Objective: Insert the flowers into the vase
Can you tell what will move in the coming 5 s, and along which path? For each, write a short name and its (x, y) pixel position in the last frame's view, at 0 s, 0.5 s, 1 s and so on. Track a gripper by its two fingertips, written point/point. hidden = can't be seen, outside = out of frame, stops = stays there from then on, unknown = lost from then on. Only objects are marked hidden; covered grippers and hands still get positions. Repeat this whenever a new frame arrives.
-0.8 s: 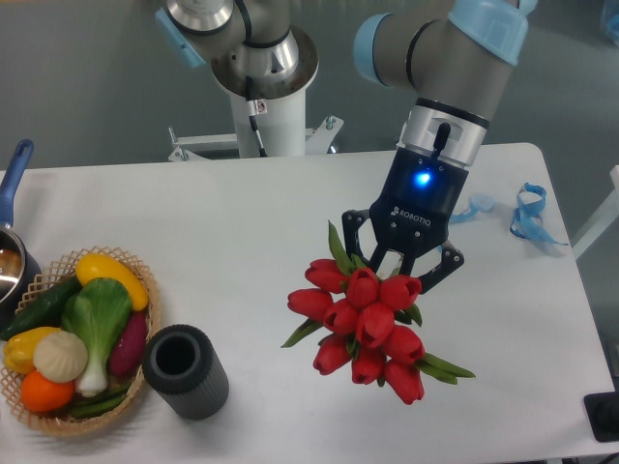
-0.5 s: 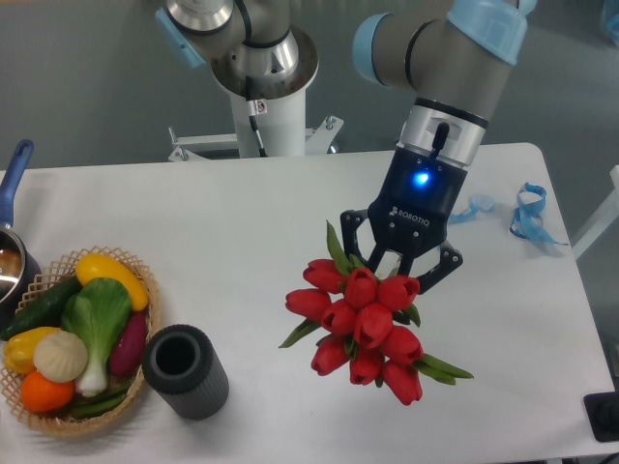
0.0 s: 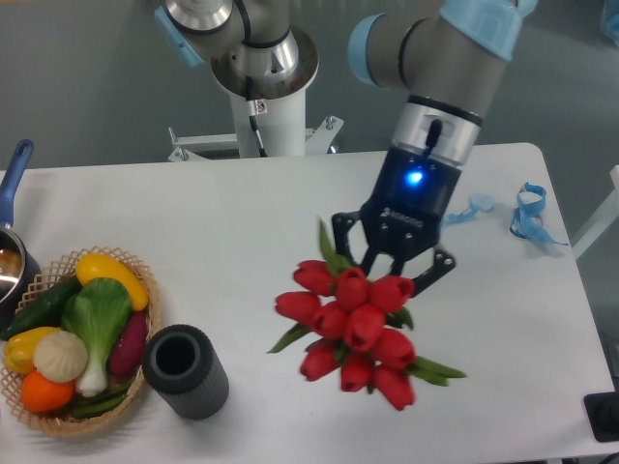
red tulip bouquet: (355, 326) (216, 308) (112, 267) (78, 274) (79, 297) (102, 319) (129, 339) (153, 359) (166, 365) (174, 364) (175, 363)
gripper: (382, 320)/(362, 312) (259, 332)/(241, 320) (137, 299)/(125, 280) (95, 309)/(87, 289) (97, 329)/(89, 309) (113, 350)/(105, 330) (143, 356)/(134, 338) (165, 376)/(157, 359) (178, 383)/(164, 354) (206, 389)/(173, 329) (242, 381)/(202, 329)

